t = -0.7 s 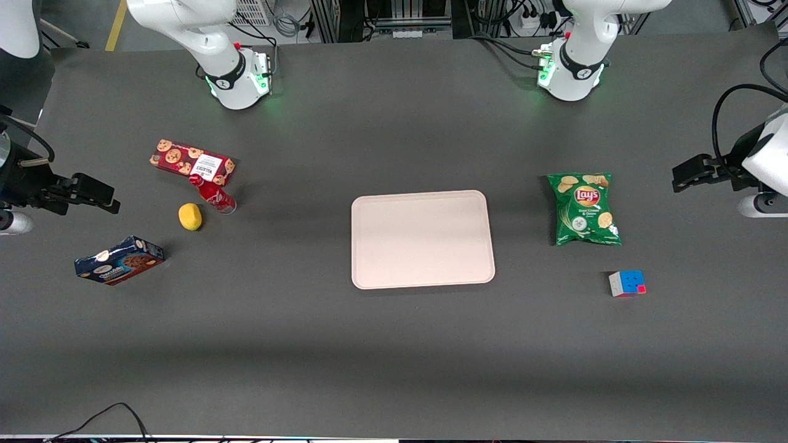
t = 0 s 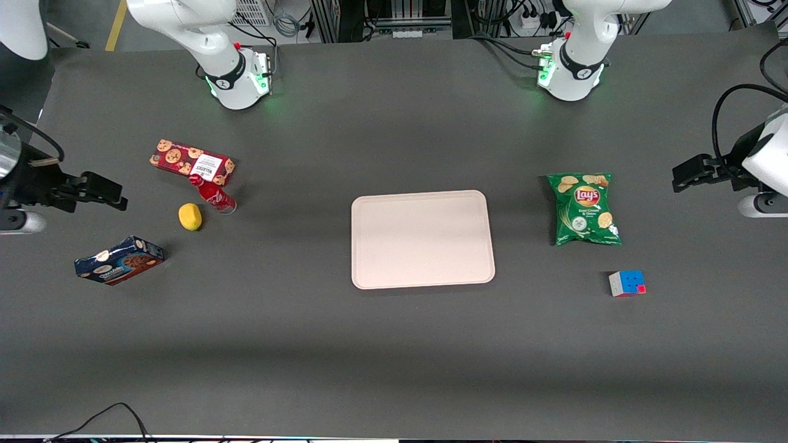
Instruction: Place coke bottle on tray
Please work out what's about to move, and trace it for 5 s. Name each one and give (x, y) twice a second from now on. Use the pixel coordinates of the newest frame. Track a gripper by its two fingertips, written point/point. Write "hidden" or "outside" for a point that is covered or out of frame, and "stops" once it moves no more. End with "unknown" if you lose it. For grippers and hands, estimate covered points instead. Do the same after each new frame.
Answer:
red coke bottle: (214, 196) (214, 196) (214, 196) (214, 196) (214, 196) (214, 196) (213, 195) (196, 186) (178, 177) (194, 171) (264, 173)
gripper: (77, 208)/(124, 206) (136, 196)/(177, 193) (170, 188)/(207, 185) (179, 187)/(213, 182) (183, 183)/(216, 178) (183, 184)/(215, 178) (192, 185)/(208, 182) (194, 186)/(205, 184) (159, 172)/(173, 169) (150, 143)/(166, 139) (245, 154)/(261, 151)

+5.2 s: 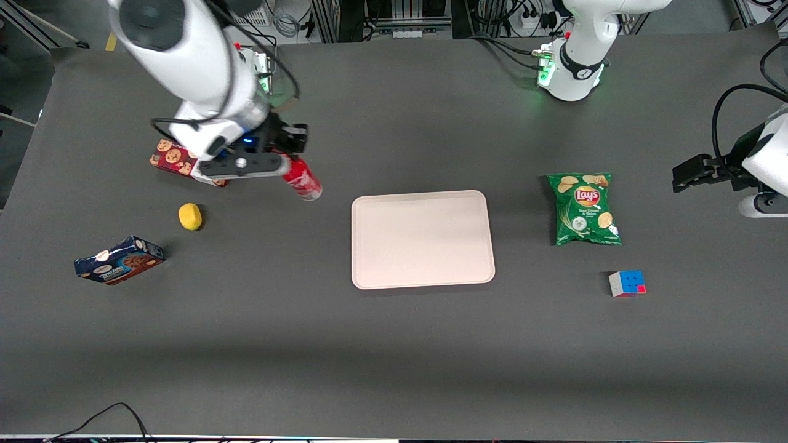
red coke bottle: (297, 176) (355, 203) (374, 227) (371, 229) stops
gripper: (276, 157)/(292, 156) (344, 185)/(359, 186) (365, 212)/(378, 212) (362, 218)/(374, 218) (359, 220)/(372, 220) (359, 223)/(374, 224) (349, 224)/(386, 228) (286, 235)/(330, 237) (148, 218)/(193, 221) (95, 194)/(140, 198) (96, 179)/(139, 181)

